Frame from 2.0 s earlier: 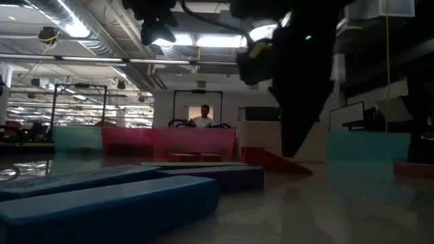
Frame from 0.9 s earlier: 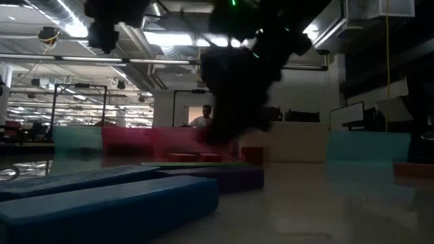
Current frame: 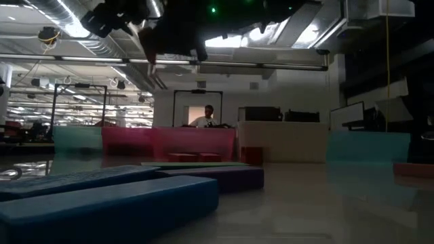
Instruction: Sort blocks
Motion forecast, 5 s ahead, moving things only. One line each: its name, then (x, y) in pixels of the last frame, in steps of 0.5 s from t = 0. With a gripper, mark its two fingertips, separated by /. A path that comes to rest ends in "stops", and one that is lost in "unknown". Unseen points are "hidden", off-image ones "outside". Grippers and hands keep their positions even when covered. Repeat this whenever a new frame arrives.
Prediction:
red triangular block: (151, 48) (151, 50) (152, 51) (134, 61) (113, 83) (96, 131) (92, 144) stops
red rectangular block: (209, 158) (209, 158) (209, 158) (209, 158) (209, 158) (209, 158) (211, 158) (209, 159) (174, 122) (138, 82) (140, 84)
red rectangular block: (183, 158) (183, 158) (183, 158) (183, 158) (183, 158) (183, 158) (183, 158) (183, 158) (172, 159) (161, 159) (161, 159)
robot's left gripper: (131, 35)/(144, 21) (144, 48)/(159, 35) (148, 50)/(156, 43) (136, 55)/(143, 50) (111, 82)/(117, 83) (92, 106)/(99, 108) (89, 109)/(97, 111) (93, 110)/(102, 108) (104, 88)/(115, 78) (113, 85)/(125, 73) (117, 83)/(129, 71)
robot's right gripper: (143, 42)/(150, 49) (146, 46)/(153, 52) (146, 47)/(153, 53) (143, 42)/(155, 53) (172, 79)/(190, 92) (183, 121)/(204, 129) (200, 154)/(224, 156) (204, 163)/(215, 164) (161, 117)/(172, 122) (134, 81)/(143, 88) (137, 84)/(147, 91)

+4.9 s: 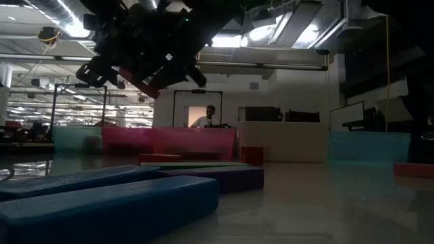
red rectangular block: (139, 83) (139, 81) (128, 71) (125, 81) (119, 101) (116, 109) (116, 106) (111, 106) (104, 120) (94, 138) (85, 146)
robot's left gripper: (115, 84)/(127, 72) (116, 82)/(127, 70) (123, 75)/(128, 68) (122, 80)/(124, 77) (111, 107)/(114, 105) (116, 110)/(120, 108) (117, 107)/(120, 106) (116, 103)/(118, 103) (103, 103)/(106, 103) (100, 105)/(110, 106) (109, 99)/(118, 95)
robot's right gripper: (136, 83)/(145, 89) (131, 77)/(141, 84) (126, 69)/(136, 77) (122, 65)/(139, 79) (146, 96)/(165, 110) (164, 129)/(183, 136) (159, 134)/(177, 142) (159, 134)/(178, 142) (159, 134)/(178, 143) (156, 134)/(175, 143) (155, 162)/(173, 166)

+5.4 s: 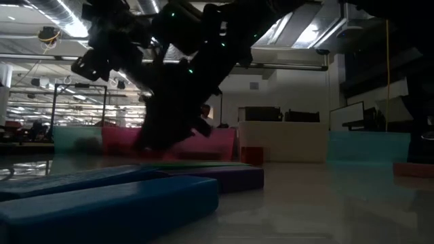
red rectangular block: (138, 150) (111, 89) (105, 73) (99, 62) (100, 63) (108, 77) (110, 90) (107, 96) hidden hidden hidden
robot's left gripper: (105, 80)/(114, 72) (99, 75)/(107, 65) (93, 67)/(103, 56) (88, 64)/(98, 52) (85, 56)/(90, 51) (94, 68)/(97, 65) (104, 90)/(106, 90) (98, 108)/(105, 109) stops
robot's right gripper: (138, 151)/(148, 155) (101, 78)/(112, 87) (106, 74)/(116, 83) (94, 54)/(104, 65) (99, 57)/(110, 67) (95, 56)/(110, 72) (118, 46)/(128, 82) (193, 117)/(194, 131) (176, 134)/(178, 142) (170, 168)/(173, 169) (171, 153)/(173, 158)

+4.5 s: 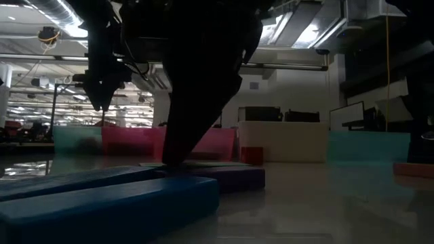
green rectangular block: (195, 168) (195, 168) (195, 168) (187, 156) (164, 113) (189, 110) hidden hidden hidden hidden hidden
robot's left gripper: (98, 110)/(104, 111) (98, 110)/(104, 111) (98, 110)/(104, 111) (98, 110)/(104, 109) (101, 74)/(104, 71) (86, 34)/(89, 28) (136, 24)/(135, 14) outside (112, 26)/outside (73, 57)/(22, 27) (67, 66)/(23, 31)
robot's right gripper: (170, 168)/(173, 169) (171, 153)/(173, 158) (179, 172)/(180, 168) (171, 179)/(174, 176) (152, 107)/(158, 108) (184, 112)/(189, 111) (205, 106)/(213, 106) (221, 69)/(231, 77) (212, 36)/(223, 52) outside (86, 69)/(78, 80)

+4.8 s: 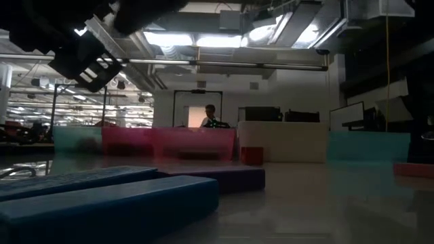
blue rectangular block: (79, 185) (80, 187) (81, 189) (87, 135) (117, 70) (133, 58) (131, 57) (129, 55) (125, 77) (121, 113) hidden
robot's left gripper: (69, 63)/(23, 29) (67, 69)/(26, 34) (70, 70)/(32, 35) (69, 33)/outside (76, 18)/outside (99, 55)/(102, 32) (109, 68)/(114, 48) (122, 55)/(123, 50) (122, 88)/(124, 86) (117, 99)/(120, 98) (122, 112)/(131, 110)
robot's right gripper: (124, 5)/(121, 32) (89, 135)/(68, 125) (109, 198)/(83, 176) (100, 157)/(100, 154) (124, 72)/(130, 72) (136, 62)/(142, 63) (133, 60)/(140, 60) (130, 56)/(136, 55) (129, 55)/(144, 55) (189, 63)/(194, 84) (221, 46)/(211, 77)

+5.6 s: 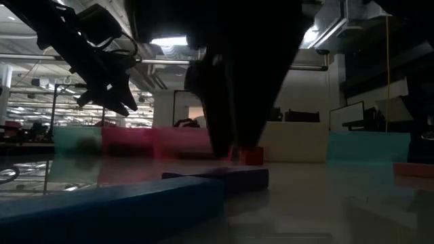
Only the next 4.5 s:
purple rectangular block: (217, 181) (215, 175) (220, 124) (235, 107) (259, 112) hidden hidden hidden hidden hidden
robot's left gripper: (128, 115)/(135, 111) (129, 115)/(136, 110) (131, 113)/(137, 106) (130, 111)/(136, 103) (150, 77)/(151, 64) (166, 34)/(162, 15) (191, 61)/(190, 43) (191, 63)/(189, 47) stops
robot's right gripper: (244, 143)/(221, 153) (238, 186)/(232, 185) (234, 120)/(233, 124) (242, 107)/(244, 109) (261, 115)/(264, 116) (266, 116)/(271, 116) (256, 66)/(263, 72) (336, 45)/(345, 50) (420, 111)/(423, 114) (428, 160)/(432, 159)

